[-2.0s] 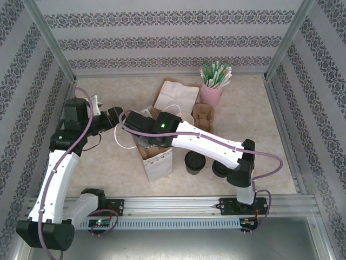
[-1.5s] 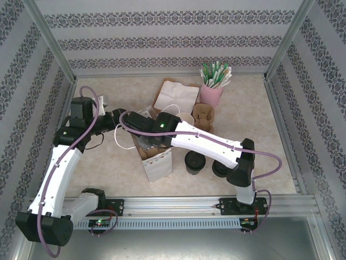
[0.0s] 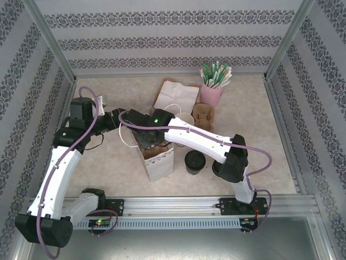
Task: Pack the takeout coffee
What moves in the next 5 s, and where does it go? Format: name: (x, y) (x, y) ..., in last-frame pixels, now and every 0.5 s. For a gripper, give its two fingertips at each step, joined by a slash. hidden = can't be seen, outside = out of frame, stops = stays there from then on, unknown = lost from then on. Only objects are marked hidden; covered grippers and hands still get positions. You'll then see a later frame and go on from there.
robot's left gripper: (117, 119)/(128, 115) (113, 118)/(124, 114) (109, 117)/(119, 113) (104, 116)/(115, 112) (103, 116)/(114, 112) (103, 116)/(113, 111) (103, 115)/(113, 111) (104, 116)/(116, 111) (108, 109)/(121, 106) (121, 100)/(132, 101) (134, 103)/(144, 108)
robot's right gripper: (147, 143)/(153, 140) (147, 143)/(153, 141) (149, 145)/(155, 142) (149, 147)/(155, 145) (150, 151)/(156, 149) (151, 153)/(157, 150) (150, 153)/(159, 150) (143, 143)/(158, 137) (137, 133)/(155, 127) (141, 124)/(160, 118) (164, 126)/(183, 120)

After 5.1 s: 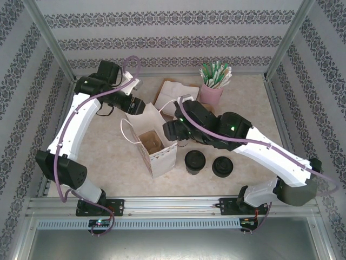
robot's left gripper: (134, 104)/(144, 109) (137, 108)/(140, 109) (134, 119)/(134, 119) (124, 119)/(136, 120) (118, 119)/(132, 119) (117, 118)/(130, 117) stops
robot's right gripper: (168, 127)/(187, 121) (188, 139)/(206, 134) (195, 156)/(211, 150) (192, 162)/(209, 156) (189, 162)/(205, 157) (187, 159)/(203, 156) (187, 159)/(203, 156) (189, 160)/(206, 157) (189, 159)/(207, 156) (188, 161)/(205, 157) (190, 161)/(204, 157)

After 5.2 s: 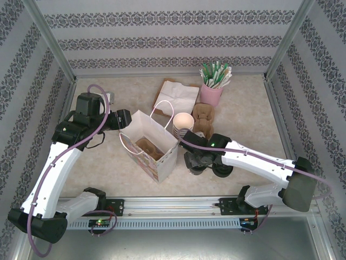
coffee cup with black lid: (197, 163) (202, 143) (186, 121) (160, 117) (151, 127) (146, 136) (146, 143) (146, 143) (146, 143) (145, 144) (146, 147)
robot's left gripper: (116, 117)/(129, 116) (116, 115)/(129, 114) (115, 113)/(126, 111) (106, 121)/(115, 116) (114, 133)/(122, 128) (118, 134)/(126, 129) (114, 133)/(124, 128) (111, 128)/(122, 123) stops
robot's right gripper: (191, 161)/(205, 157) (198, 143)/(213, 141) (195, 114)/(212, 110) (144, 120)/(159, 110) (138, 130)/(151, 120) (138, 135)/(150, 124) (139, 142)/(149, 131) (141, 142)/(151, 131) (140, 136)/(151, 125) (140, 144)/(149, 132) (139, 149)/(148, 137)

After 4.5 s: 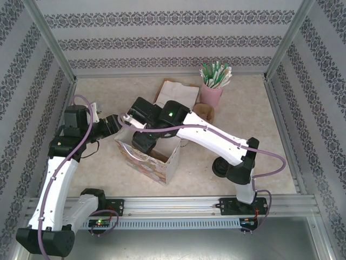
coffee cup with black lid: (145, 144) (146, 147) (148, 150) (146, 149) (144, 148) (144, 149) (144, 150) (147, 151) stops
robot's left gripper: (112, 125)/(122, 121) (112, 126)/(122, 121) (110, 126)/(120, 122) (108, 135)/(118, 130) (113, 141)/(121, 137) (114, 140)/(123, 136) (114, 138)/(122, 134) (113, 137)/(122, 132) stops
robot's right gripper: (139, 144)/(149, 132) (139, 149)/(148, 137) (141, 153)/(149, 142) (140, 151)/(148, 140) (139, 152)/(147, 141) (137, 152)/(145, 141) (138, 152)/(146, 141) (141, 153)/(149, 142) stops

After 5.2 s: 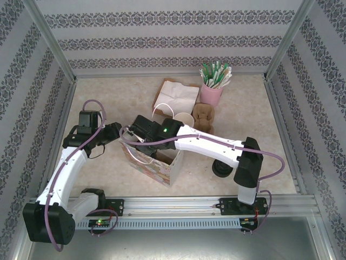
robot's left gripper: (113, 134)/(121, 130) (113, 134)/(121, 130) (113, 134)/(121, 129) (112, 132)/(122, 128) (112, 133)/(122, 128) (113, 130)/(123, 124) (113, 127)/(123, 121) (114, 126)/(124, 121) (114, 126)/(124, 121) (114, 124)/(123, 119) (114, 123)/(124, 118)
robot's right gripper: (141, 151)/(150, 141) (140, 151)/(149, 141) (141, 153)/(150, 143) (142, 154)/(151, 144) (143, 152)/(152, 143) (144, 154)/(154, 145) (143, 154)/(154, 146) (143, 154)/(154, 146) (143, 154)/(157, 145) (143, 152)/(159, 142) (144, 148)/(159, 140)

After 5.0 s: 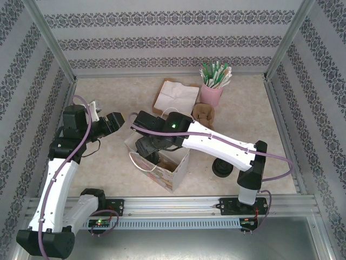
green wrapped straw: (208, 77) (208, 77) (208, 77) (208, 77) (208, 77) (208, 77) (208, 77) (208, 75) (208, 70) (217, 78) (192, 116)
robot's left gripper: (115, 123)/(124, 118) (118, 122)/(128, 119) (122, 125)/(131, 124) (126, 127)/(135, 127) (127, 128)/(136, 128) (123, 125)/(134, 125) (118, 119)/(131, 119) (120, 118)/(132, 117) (120, 117)/(132, 117) (120, 113)/(132, 112) (121, 107)/(133, 105)
robot's right gripper: (144, 148)/(159, 140) (146, 144)/(157, 139) (150, 144)/(159, 139) (150, 145)/(159, 140) (151, 143)/(159, 137) (169, 111)/(180, 106) (215, 75)/(227, 76) (212, 66)/(222, 68) (216, 55)/(216, 56) (226, 65)/(227, 65) (203, 102)/(203, 101)

